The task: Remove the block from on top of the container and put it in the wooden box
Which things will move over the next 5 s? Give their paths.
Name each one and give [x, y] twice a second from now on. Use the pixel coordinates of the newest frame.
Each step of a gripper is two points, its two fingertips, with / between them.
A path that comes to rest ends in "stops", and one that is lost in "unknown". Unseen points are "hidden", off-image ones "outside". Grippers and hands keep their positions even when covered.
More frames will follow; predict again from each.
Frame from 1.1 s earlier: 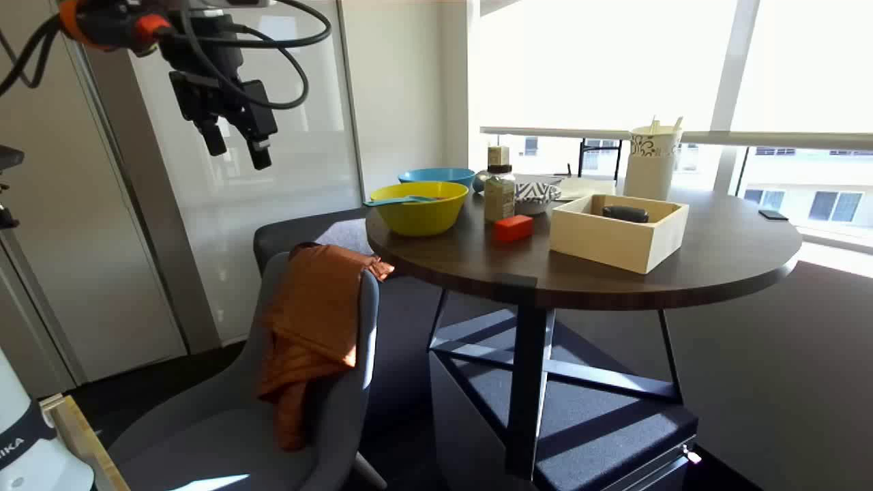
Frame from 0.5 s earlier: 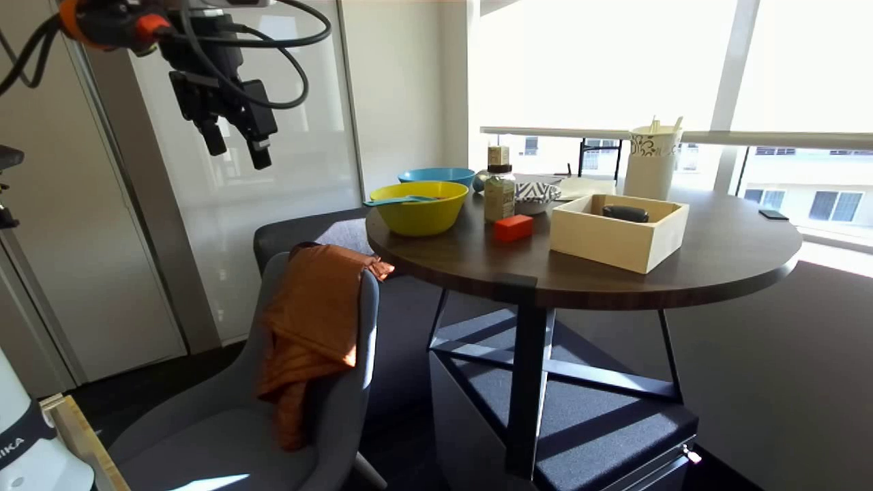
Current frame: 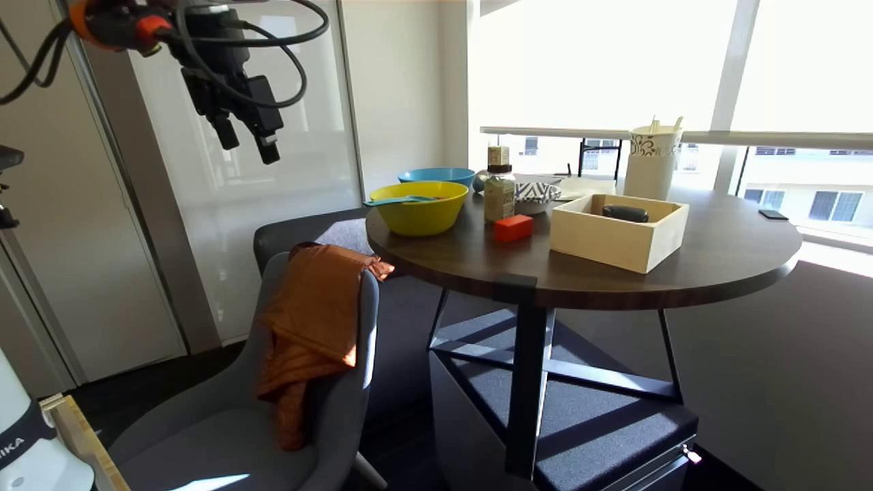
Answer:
light wooden block: [498, 155] [498, 155] [498, 155] [498, 155] [498, 155] [498, 155] [498, 155] [498, 155] [499, 155] [500, 154] [522, 137]
gripper: [272, 162]/[235, 149] [322, 145]/[298, 134] [361, 136]/[338, 128] [377, 129]/[353, 122] [445, 108]/[409, 112] [505, 132]/[467, 138] [521, 149]/[482, 153] [508, 149]/[476, 150] [512, 151]/[482, 151] [510, 155]/[494, 155] [537, 135]/[523, 135]

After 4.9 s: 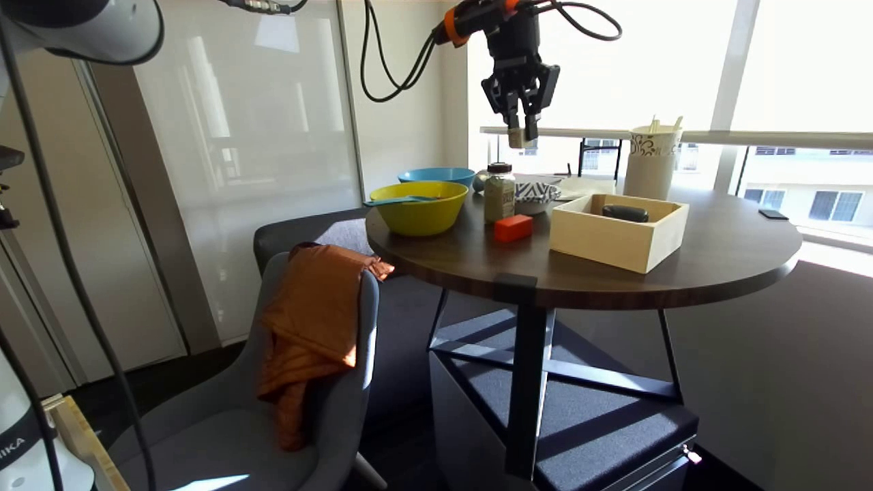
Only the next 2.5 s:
light wooden block: [520, 138] [537, 134] [565, 168] [580, 174] [597, 158] [617, 158]
gripper: [531, 139]/[516, 139] [548, 134]/[533, 133] [576, 171]/[563, 166] [587, 187]/[576, 181] [612, 154]/[596, 151] [632, 166]/[612, 164]

